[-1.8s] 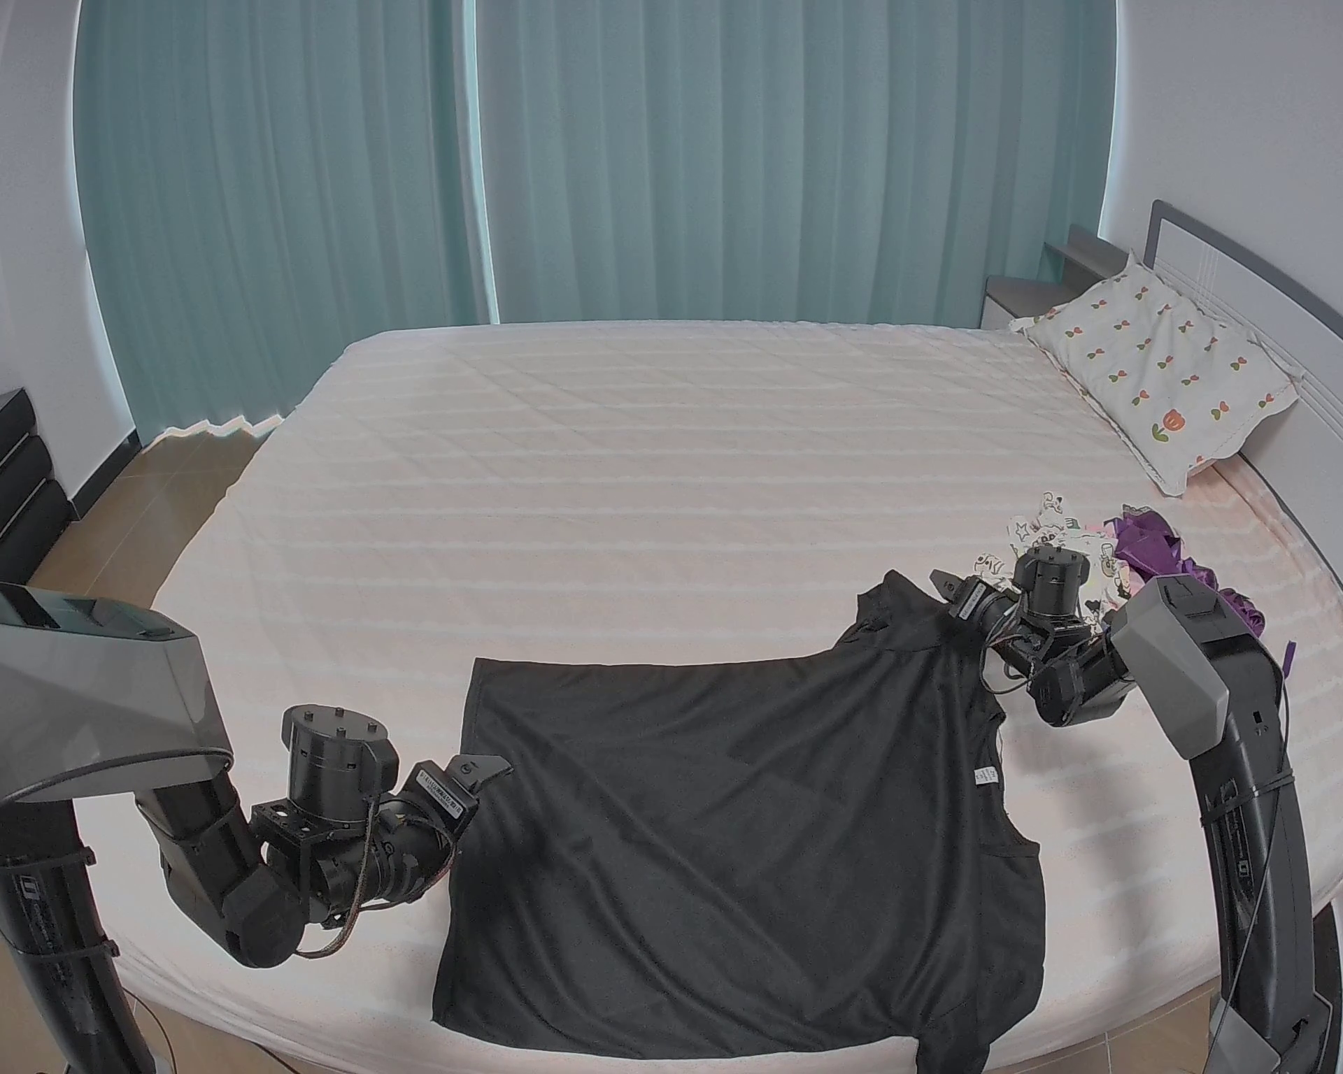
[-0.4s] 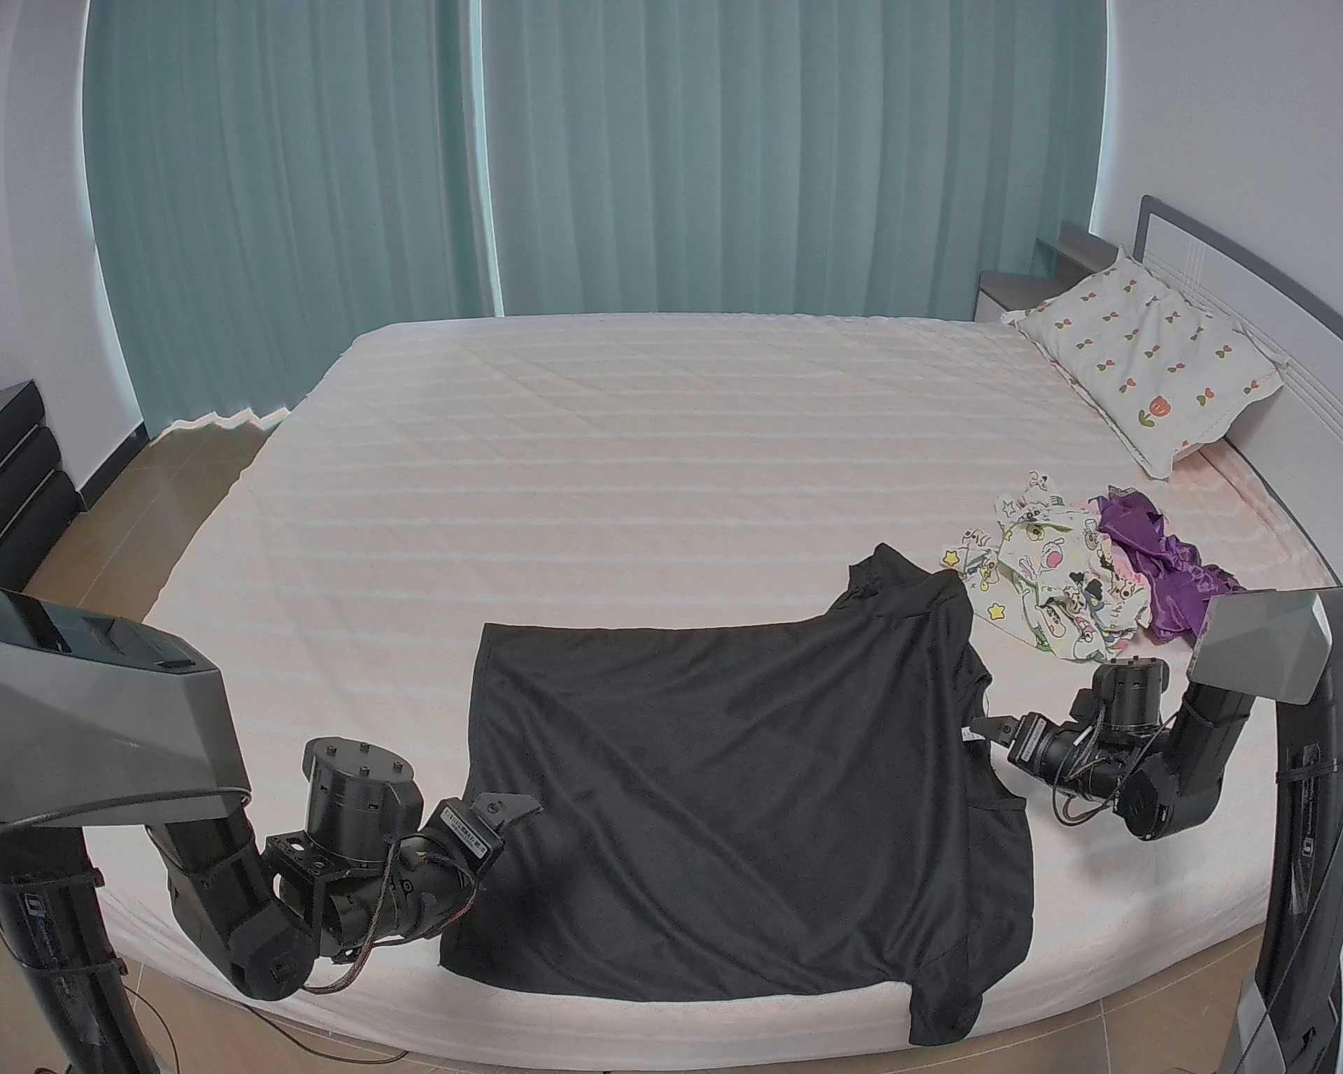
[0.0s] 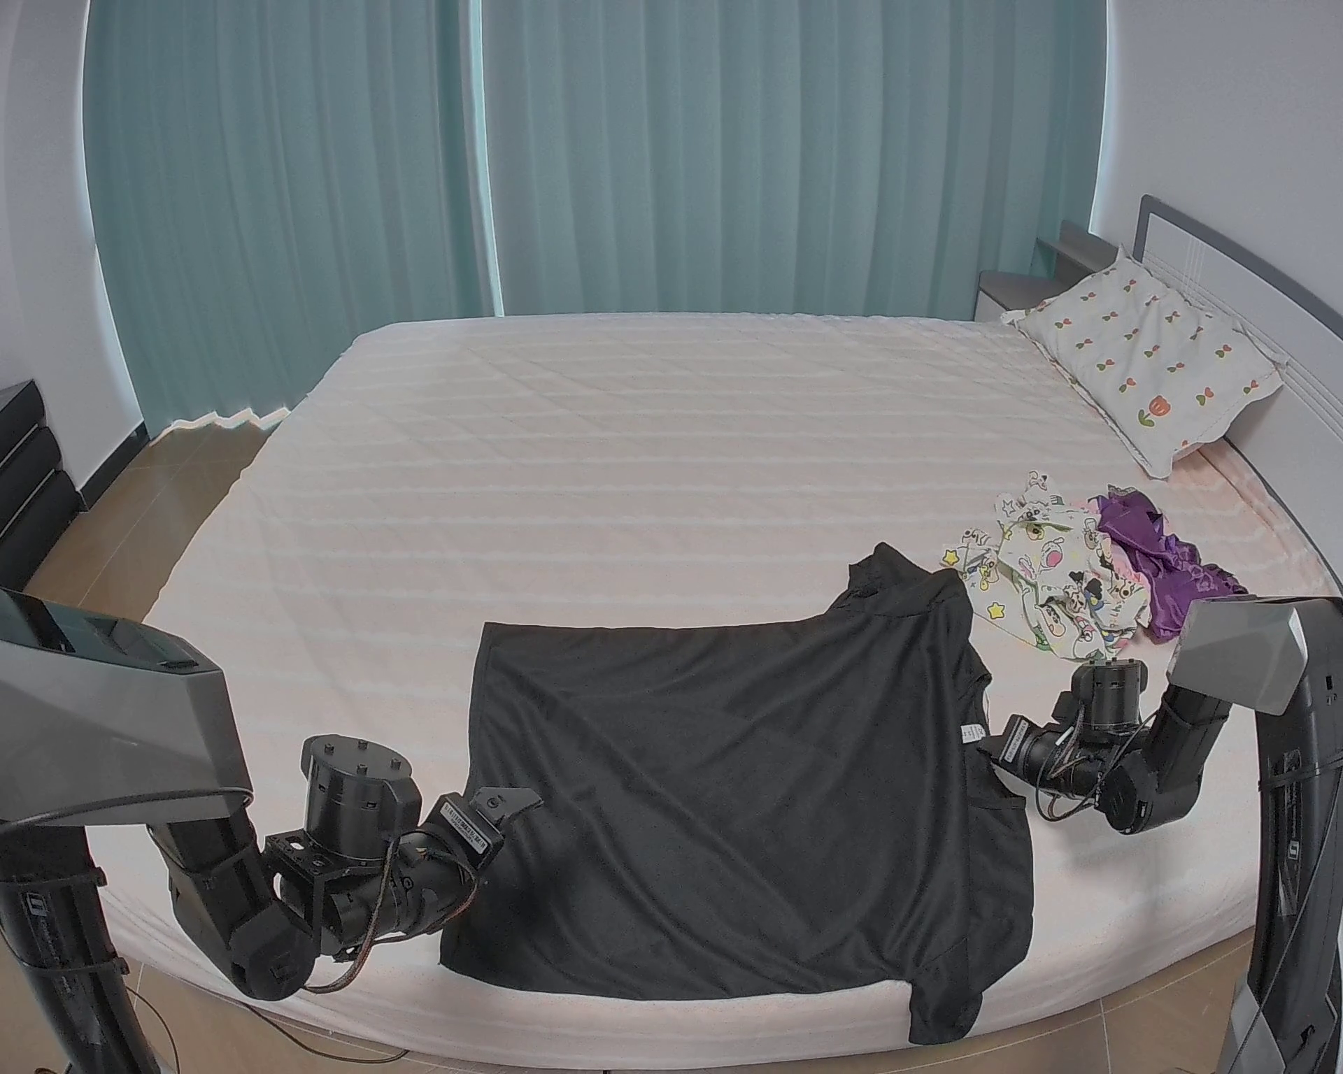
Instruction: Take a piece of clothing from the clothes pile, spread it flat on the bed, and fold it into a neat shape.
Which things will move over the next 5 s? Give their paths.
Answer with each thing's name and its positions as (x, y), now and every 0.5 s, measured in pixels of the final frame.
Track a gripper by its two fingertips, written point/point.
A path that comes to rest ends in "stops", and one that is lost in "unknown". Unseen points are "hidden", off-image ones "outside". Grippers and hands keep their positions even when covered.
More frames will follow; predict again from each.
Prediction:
black T-shirt: (760, 799) (762, 797) (768, 793) (768, 793) (768, 773) (768, 753) (768, 752) stops
robot's left gripper: (478, 875)/(533, 799) (477, 876)/(532, 800) (477, 880)/(534, 806) (477, 883)/(534, 810) (466, 900)/(533, 837) (432, 926)/(516, 887) (450, 907)/(520, 883) (460, 895)/(466, 893) (457, 894)/(462, 892) (452, 895)/(458, 893) (436, 888)/(441, 886)
robot's right gripper: (983, 740)/(995, 747) (1017, 724)/(1020, 726) (1054, 723)/(1056, 724) (1033, 708)/(1084, 740) (1050, 751)/(1100, 787) (1044, 795)/(1096, 827) (1020, 828)/(1075, 852) (985, 851)/(1043, 869) (1011, 867)/(1015, 868) (1058, 863)/(1061, 864) (1089, 831)/(1091, 832)

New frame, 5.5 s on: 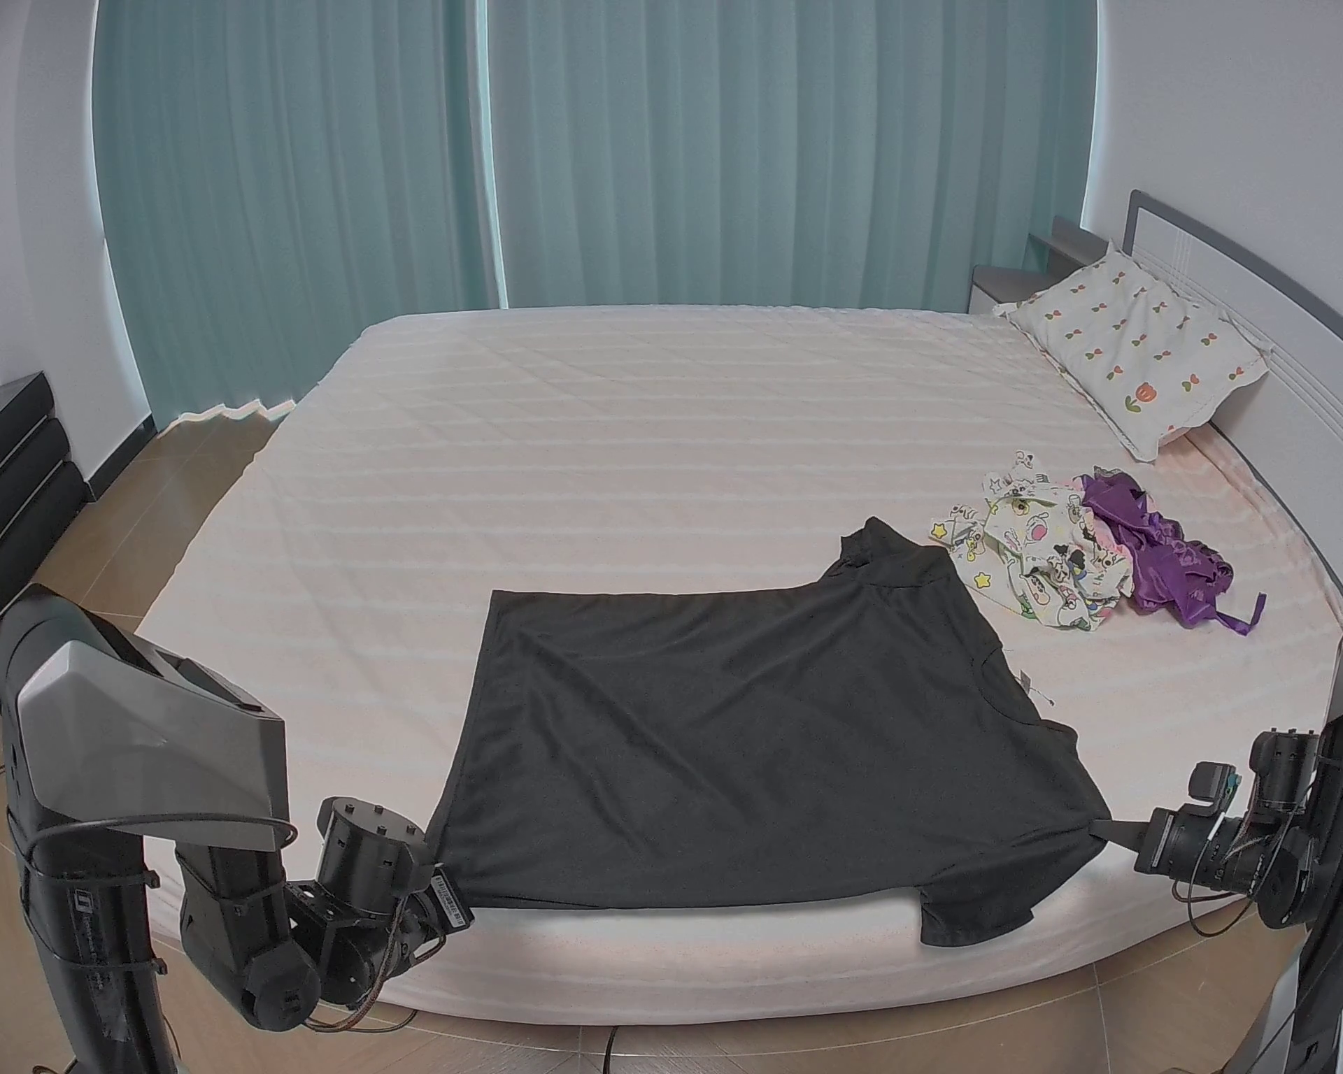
black T-shirt: (779, 747) (772, 753) (770, 766) (765, 773) (764, 784) (764, 802) (765, 822) (766, 841) (766, 852) (762, 877) (724, 883)
robot's left gripper: (429, 887)/(435, 885) (433, 911)/(438, 910) (434, 938)/(442, 937) (395, 947)/(492, 935) (402, 887)/(490, 855) (406, 875)/(491, 837) (411, 865)/(492, 821) (412, 863)/(492, 818) (415, 862)/(493, 814) (417, 864)/(495, 816) (396, 810)/(469, 758)
robot's right gripper: (1095, 824)/(1098, 825) (1097, 825)/(1099, 826) (1086, 866)/(1088, 866) (1054, 872)/(1101, 868) (1057, 849)/(1102, 856) (1055, 851)/(1099, 858) stops

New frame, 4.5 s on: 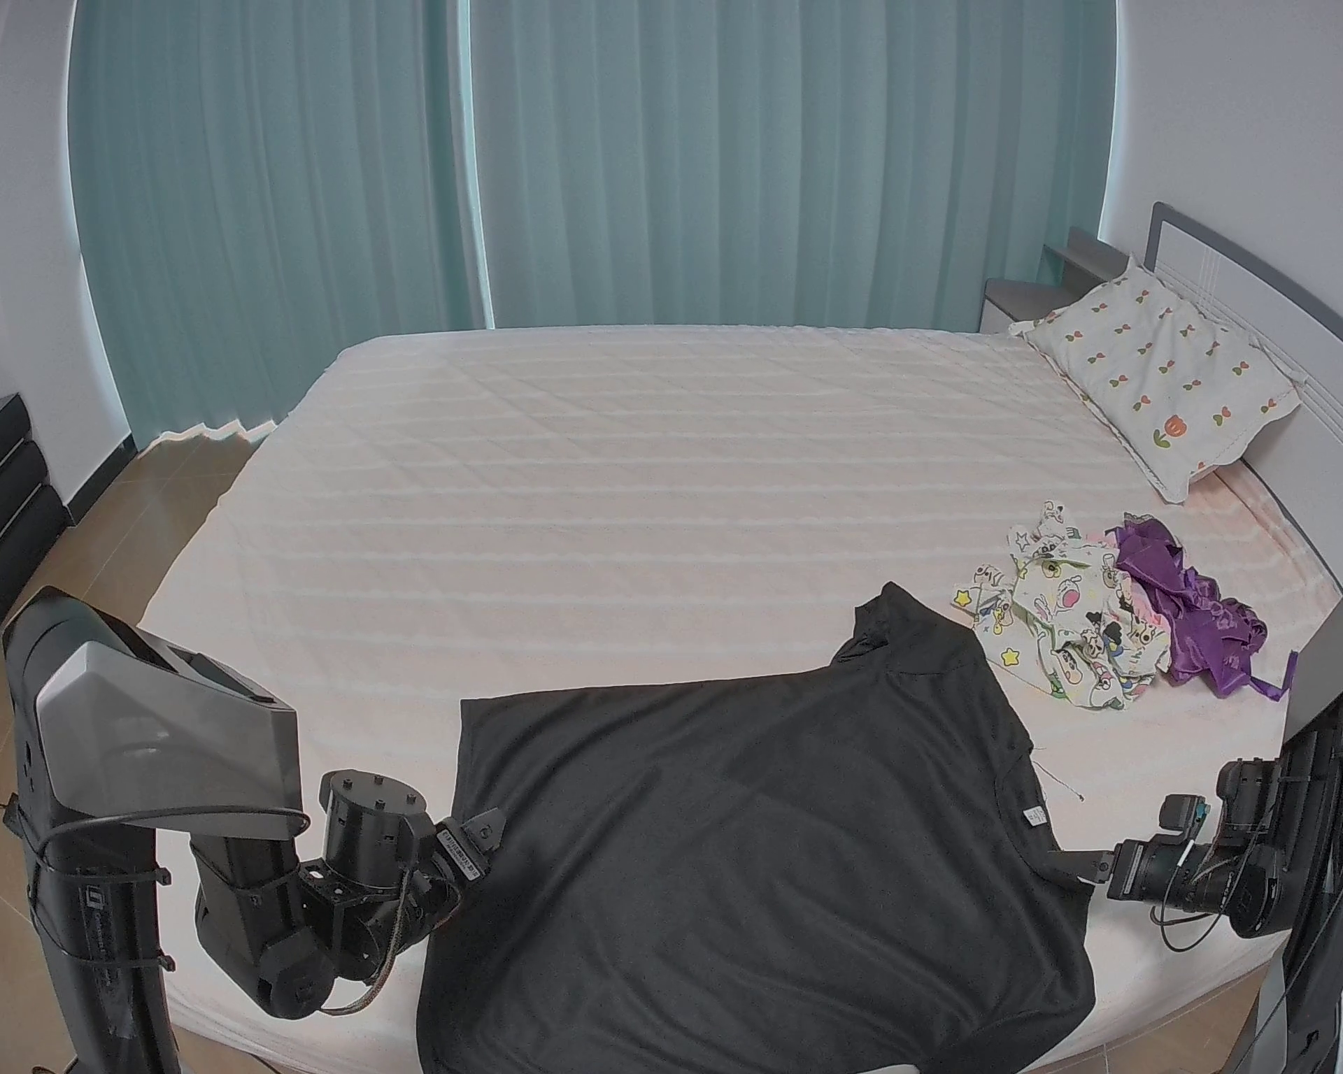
black T-shirt: (762, 877) (724, 883) (724, 883) (724, 883) (719, 880) (714, 877) (713, 881) (713, 881) (716, 824) (718, 768) (717, 761)
robot's left gripper: (417, 864)/(495, 816) (396, 810)/(469, 758) (402, 715)/(474, 672) (411, 721)/(480, 685) (425, 684)/(429, 682) (401, 659)/(405, 656) (365, 680)/(429, 639) (346, 751)/(410, 703) (355, 892)/(423, 839) (366, 914)/(438, 867) (393, 913)/(467, 871)

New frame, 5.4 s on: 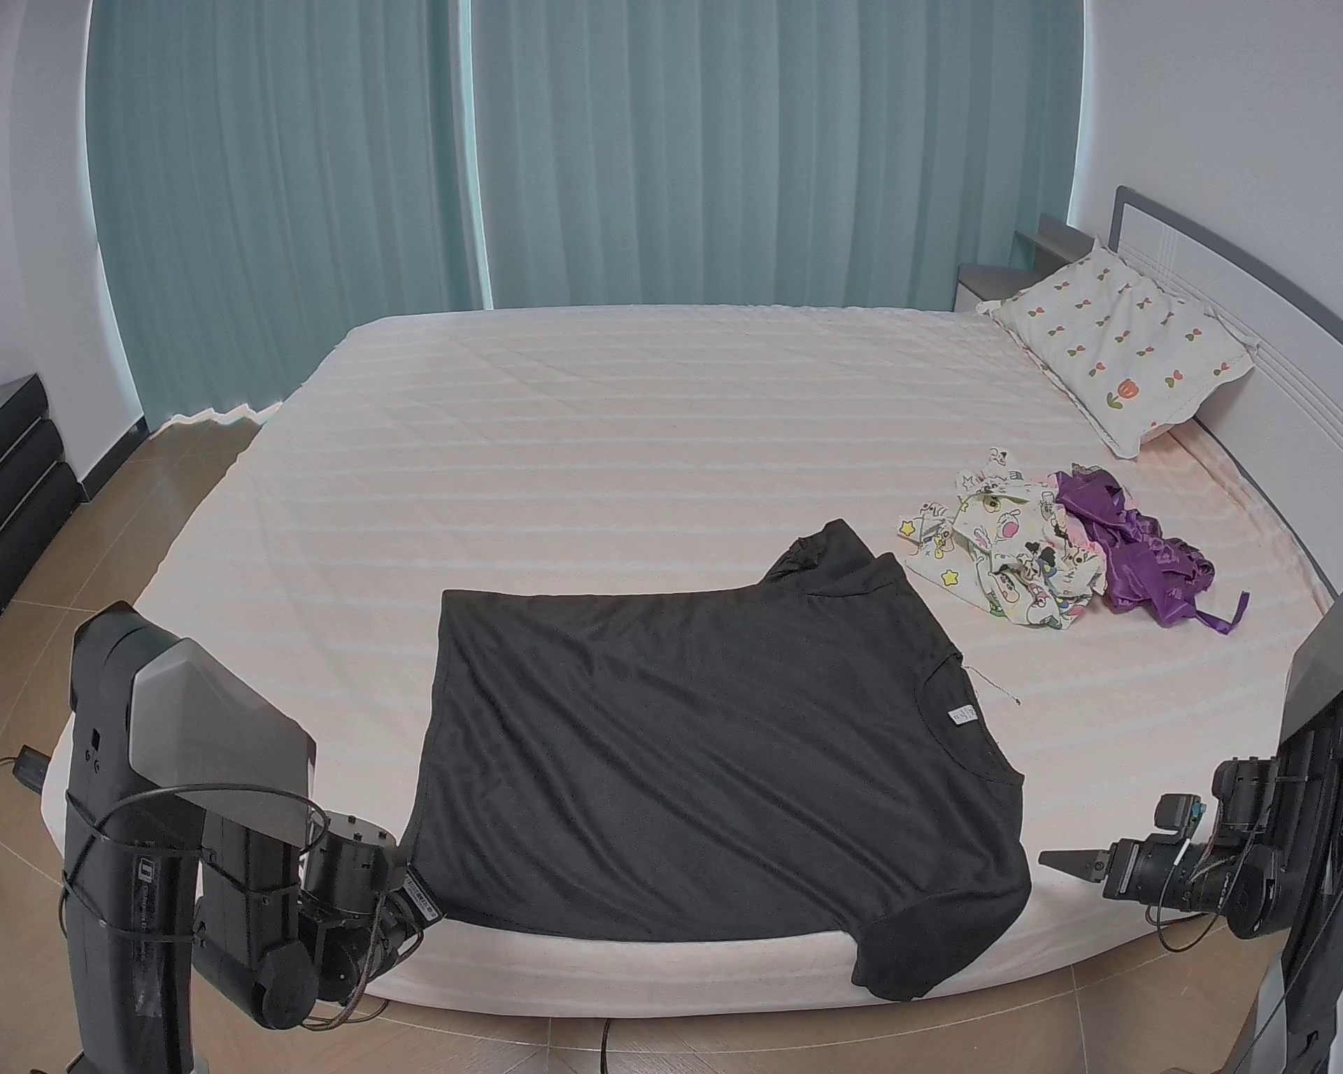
black T-shirt: (716, 759) (712, 759) (709, 758) (707, 757) (705, 755) (705, 755) (705, 755) (698, 740) stops
robot's left gripper: (405, 895)/(410, 892) (379, 901)/(383, 899) (378, 904)/(383, 902) (389, 908)/(393, 905) stops
robot's right gripper: (1044, 856)/(1089, 864) (995, 812)/(1048, 826) (983, 811)/(1020, 820) (993, 738)/(996, 739) (953, 683)/(1005, 701) (979, 752)/(1031, 773) (959, 800)/(992, 808) (975, 741)/(979, 742) (963, 737)/(1017, 757) (963, 826)/(1023, 852) (929, 894)/(996, 913)

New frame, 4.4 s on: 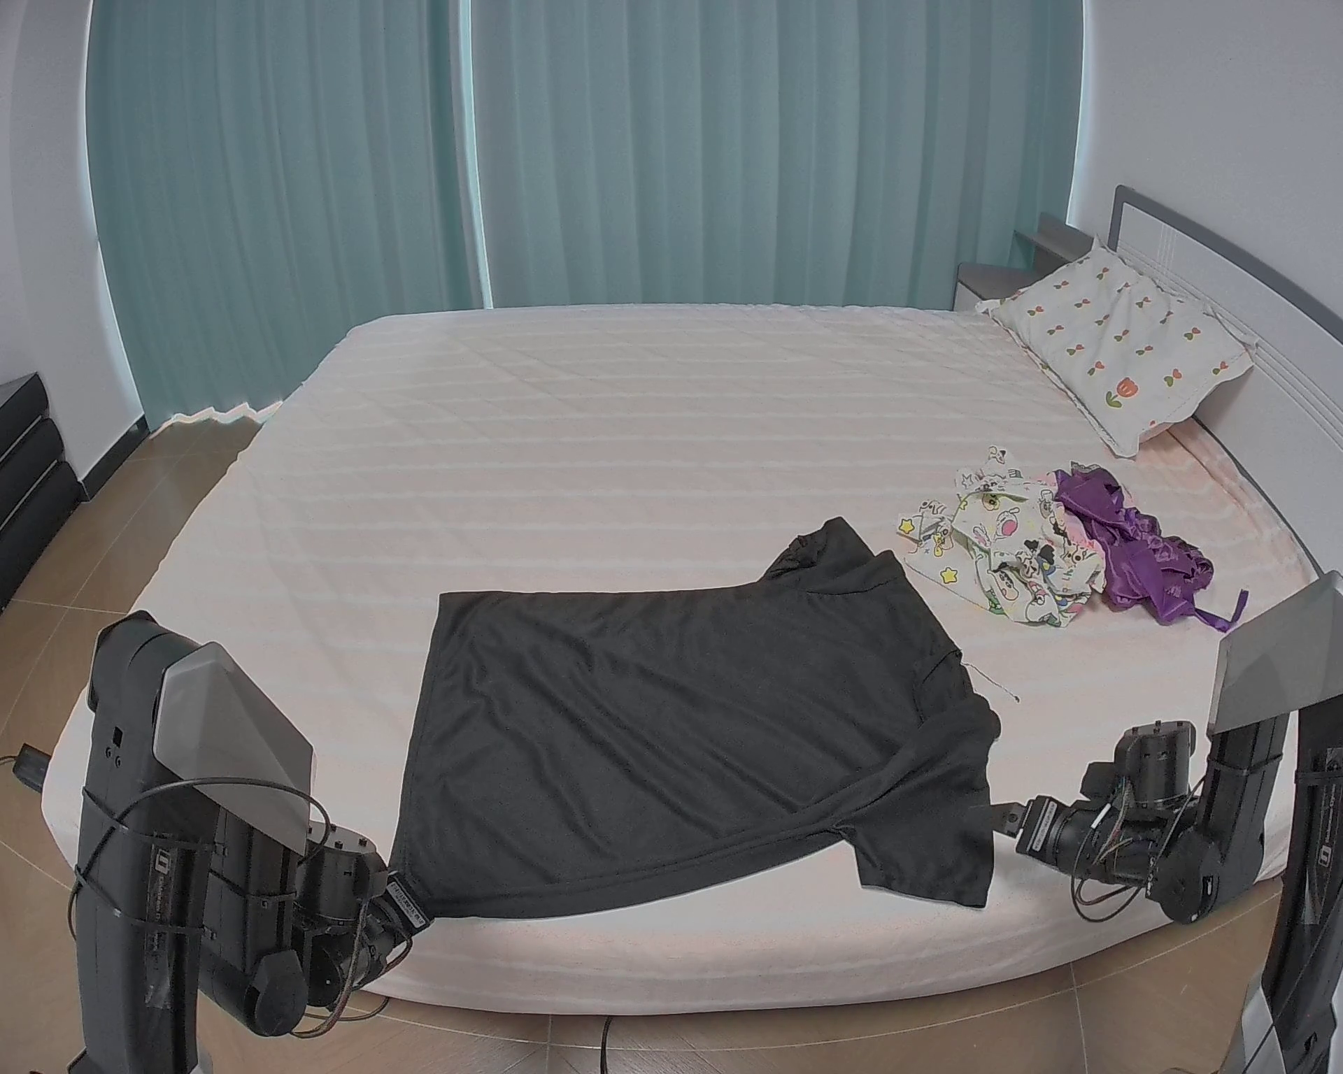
black T-shirt: (695, 736) (695, 736) (695, 736) (695, 736) (703, 745) (709, 758) (710, 776) (711, 795) (711, 786) (715, 754) (716, 747)
robot's left gripper: (397, 902)/(401, 900) (396, 904)/(401, 902) (396, 905)/(401, 902) (396, 903)/(400, 901) (376, 882)/(380, 880) (366, 887)/(371, 885) (372, 938)/(378, 937) (382, 980)/(388, 980) (399, 922)/(404, 920) (381, 817)/(386, 814) (377, 801)/(382, 798)
robot's right gripper: (971, 811)/(1028, 839) (937, 888)/(1003, 907) (914, 865)/(981, 889) (974, 887)/(978, 889) (1019, 902)/(1023, 902) (1040, 932)/(1045, 931) (1064, 954)/(1068, 952) (1081, 976)/(1085, 975) (1077, 911)/(1081, 910) (1060, 796)/(1064, 796) (1044, 751)/(1048, 752)

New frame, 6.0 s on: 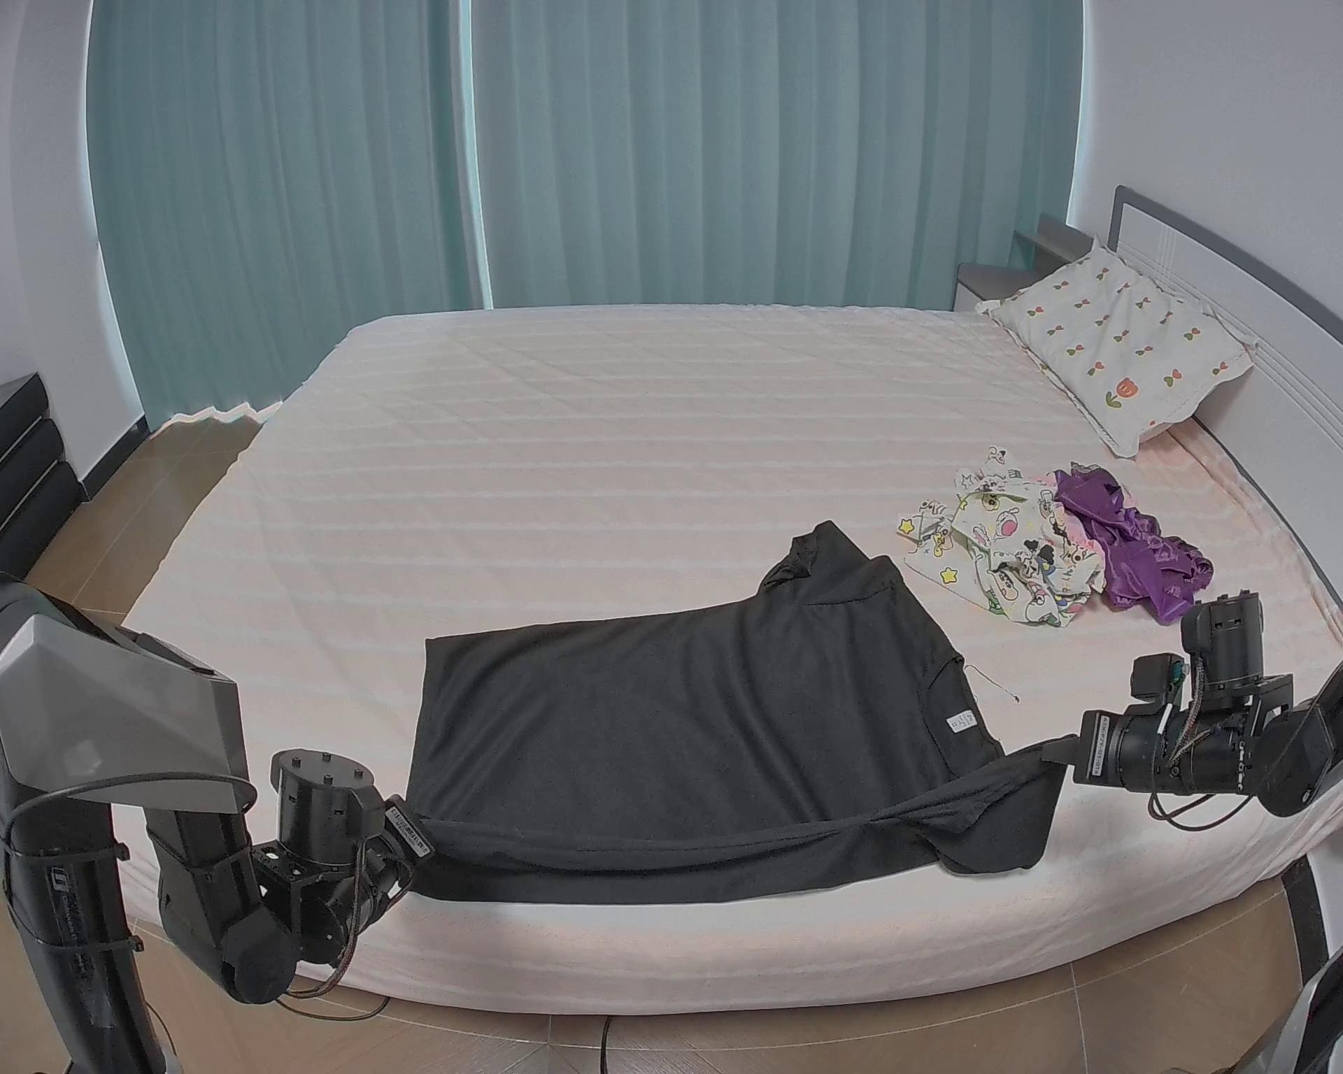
black T-shirt: (718, 749) (719, 759) (719, 764) (716, 764) (714, 764) (713, 764) (713, 792) (713, 818) stops
robot's left gripper: (396, 822)/(401, 819) (402, 795)/(406, 792) (403, 797)/(407, 795) (410, 789)/(414, 786) (391, 797)/(443, 765) (331, 796)/(398, 743) (334, 819)/(393, 757) (346, 839)/(405, 777) (368, 846)/(425, 784) stops
robot's right gripper: (1046, 750)/(1050, 750) (1035, 719)/(1038, 720) (1014, 725)/(1018, 726) (991, 701)/(995, 702) (960, 705)/(994, 719) (991, 685)/(1045, 737) (1004, 717)/(1050, 783) (946, 747)/(1000, 802) (896, 760)/(956, 810) (933, 790)/(937, 793) (958, 791)/(962, 794)

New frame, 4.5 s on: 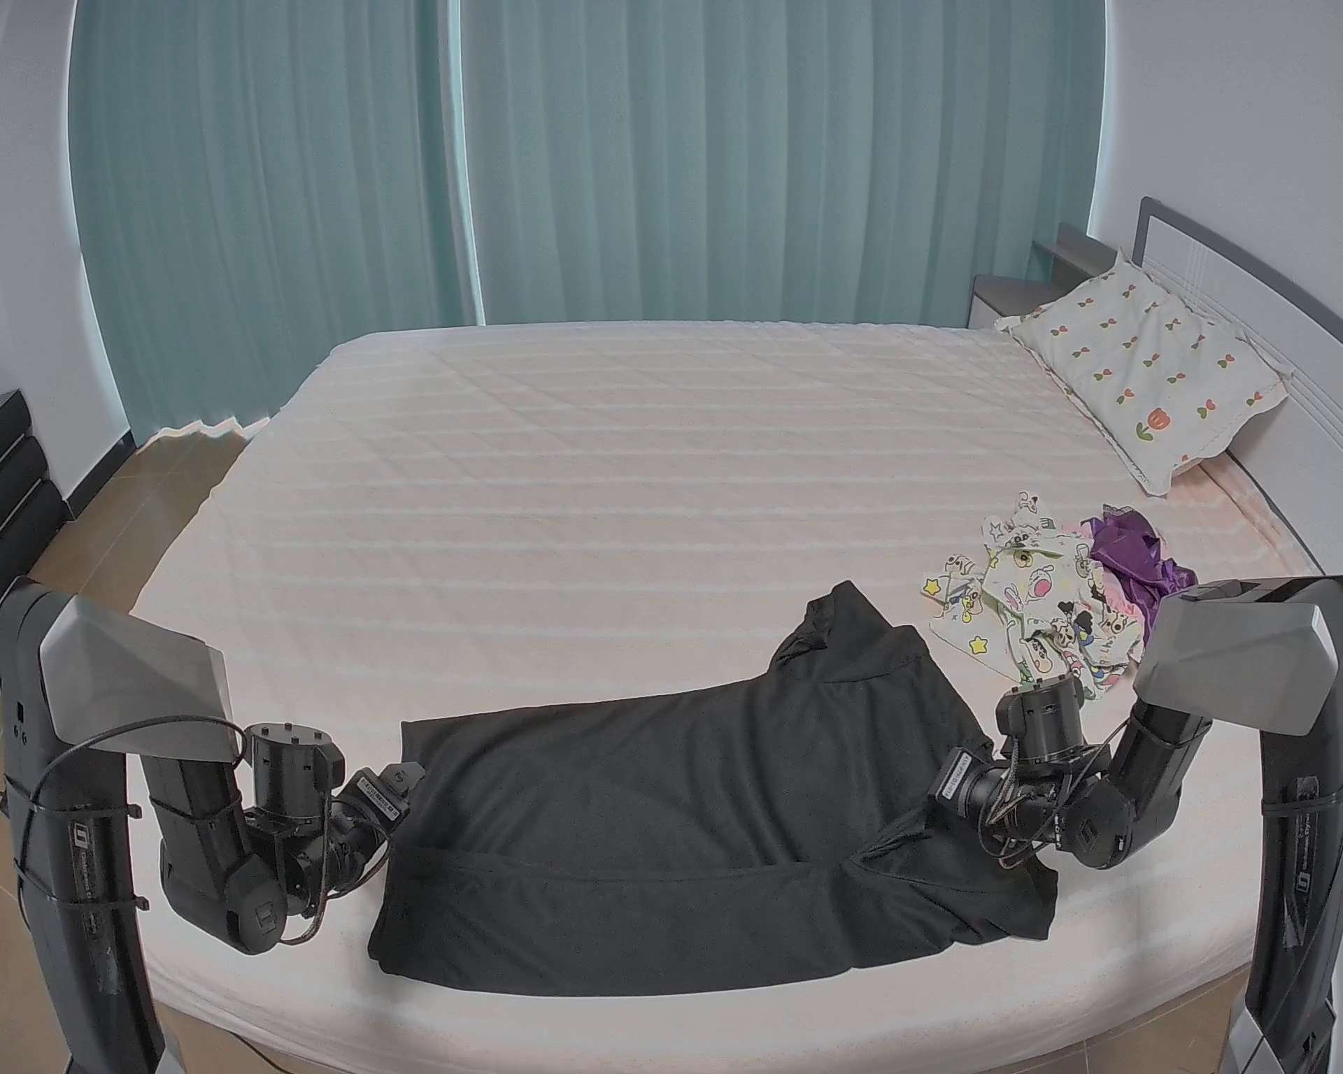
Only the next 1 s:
robot's right gripper: (933, 790)/(937, 793) (958, 791)/(962, 794) (962, 817)/(966, 819)

